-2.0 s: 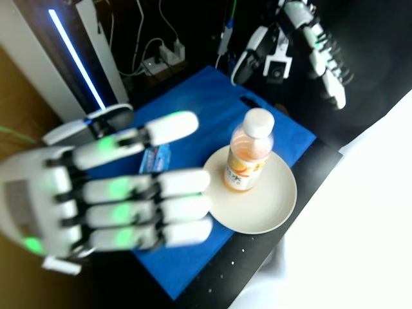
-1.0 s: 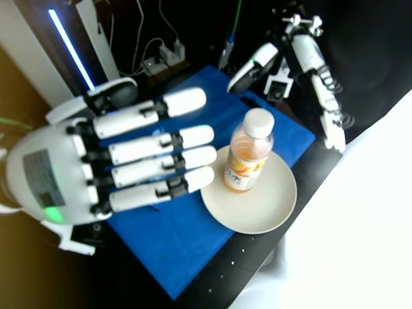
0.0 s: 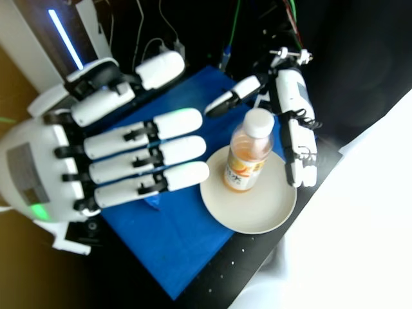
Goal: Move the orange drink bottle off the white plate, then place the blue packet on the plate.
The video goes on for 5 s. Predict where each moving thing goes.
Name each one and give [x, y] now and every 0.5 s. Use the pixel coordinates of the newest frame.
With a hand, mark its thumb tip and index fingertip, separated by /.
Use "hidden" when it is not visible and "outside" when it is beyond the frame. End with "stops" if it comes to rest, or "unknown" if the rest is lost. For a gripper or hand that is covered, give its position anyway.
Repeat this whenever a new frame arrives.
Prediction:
orange drink bottle with white cap: [248, 151] [247, 151] [239, 147] [264, 118] [243, 87] [219, 72] [209, 76] [203, 84] [201, 88] [201, 91] [204, 93]
left robot hand: [116, 66]/[182, 60] [115, 64]/[184, 60] [117, 62]/[186, 61] [121, 66]/[186, 58] [123, 67]/[185, 58] [122, 70]/[184, 63] [123, 73]/[184, 65] stops
right robot hand: [207, 114]/[295, 185] [206, 123]/[284, 190] [213, 136]/[245, 176] [234, 111]/[273, 151] [217, 77]/[247, 113] [199, 61]/[219, 95] [191, 64]/[206, 99] [187, 70]/[200, 106] [186, 72]/[202, 110] [185, 73]/[205, 112] [185, 65]/[214, 109]

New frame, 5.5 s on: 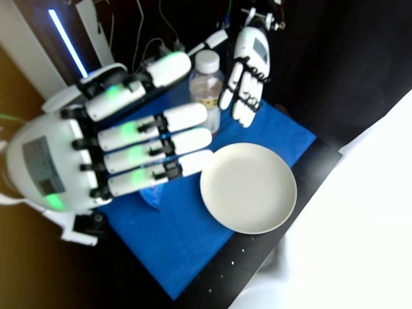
blue packet: [154, 169] [154, 169] [154, 169] [154, 169] [154, 169] [154, 169] [155, 169] [157, 170] [164, 165] [177, 165] [192, 170]
left robot hand: [125, 70]/[189, 61] [136, 112]/[217, 118] [124, 109]/[220, 129] [127, 122]/[206, 136] [130, 134]/[192, 144] [133, 144]/[188, 154] [140, 156]/[181, 163] [147, 165]/[174, 168] [156, 162]/[179, 164] [168, 160]/[193, 162] [183, 164]/[209, 165]
right robot hand: [186, 58]/[223, 107] [194, 55]/[239, 104] [218, 62]/[278, 104] [226, 61]/[293, 96] [235, 60]/[307, 87] [235, 60]/[308, 84] [233, 59]/[305, 84] [232, 59]/[305, 85] [236, 62]/[310, 89] [238, 65]/[312, 94] [237, 68]/[310, 98]

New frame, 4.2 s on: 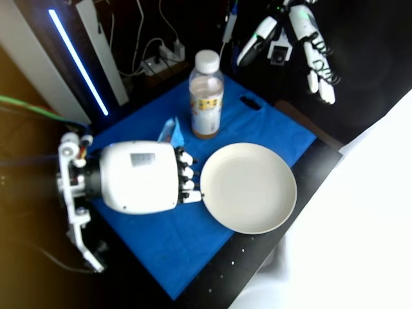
blue packet: [169, 162] [183, 167] [197, 172] [220, 162] [234, 166] [232, 171] [227, 176] [225, 178] [224, 178] [223, 179] [232, 183]
left robot hand: [160, 158]/[183, 160] [174, 162]/[199, 163] [188, 165]/[215, 166] [211, 157]/[239, 156] [224, 163]/[250, 164] [222, 169]/[247, 171] [217, 173]/[242, 176] [212, 169]/[254, 180] [209, 161]/[273, 179] [209, 165]/[285, 184] [213, 172]/[292, 192]
right robot hand: [239, 64]/[313, 91] [238, 66]/[311, 95] [236, 69]/[309, 100] [236, 71]/[308, 103] [234, 73]/[304, 104] [232, 73]/[302, 104] [231, 73]/[302, 104] [231, 73]/[301, 104] stops

